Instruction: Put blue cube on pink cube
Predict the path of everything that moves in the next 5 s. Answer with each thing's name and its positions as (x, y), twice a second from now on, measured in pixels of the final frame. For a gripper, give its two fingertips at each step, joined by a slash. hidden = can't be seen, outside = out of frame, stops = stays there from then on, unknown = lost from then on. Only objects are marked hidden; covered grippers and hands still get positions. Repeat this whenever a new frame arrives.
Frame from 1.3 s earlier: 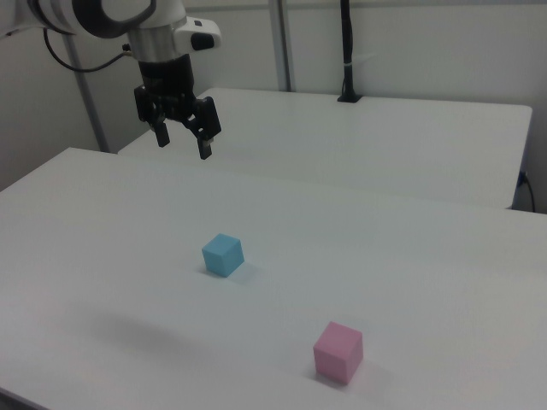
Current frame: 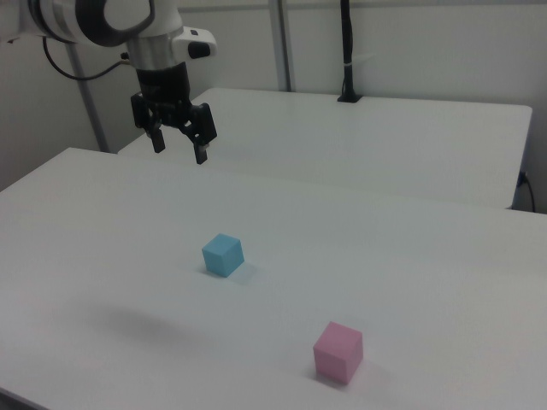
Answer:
blue cube: (223, 255) (223, 255) (223, 255) (223, 255) (223, 255) (222, 255) (221, 250) (219, 228) (262, 248) (306, 269) (329, 287)
gripper: (199, 161)/(160, 151) (210, 177)/(175, 166) (212, 195)/(180, 184) (222, 233)/(193, 222) (228, 246)/(199, 236) (234, 256)/(205, 248) (221, 258)/(206, 252) (219, 230)/(204, 224) (254, 233)/(233, 226) (319, 264)/(295, 255) (345, 302)/(321, 292)

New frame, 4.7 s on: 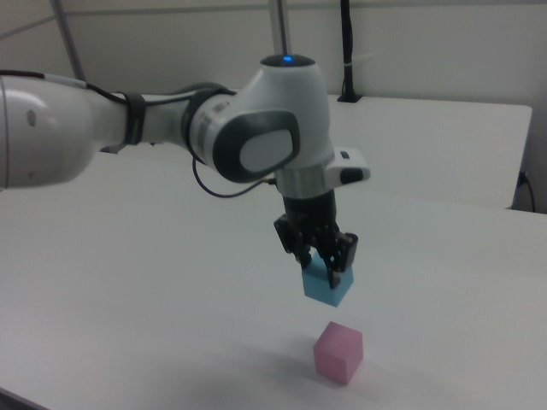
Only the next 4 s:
blue cube: (327, 278) (330, 295) (332, 311) (334, 325) stops
gripper: (333, 284)/(309, 275) (351, 311)/(326, 301) (344, 326)/(319, 316) (342, 332)/(317, 321) (348, 331)/(314, 317) (356, 324)/(310, 306) (296, 234)/(256, 207) (206, 161)/(168, 145) (197, 164)/(158, 157)

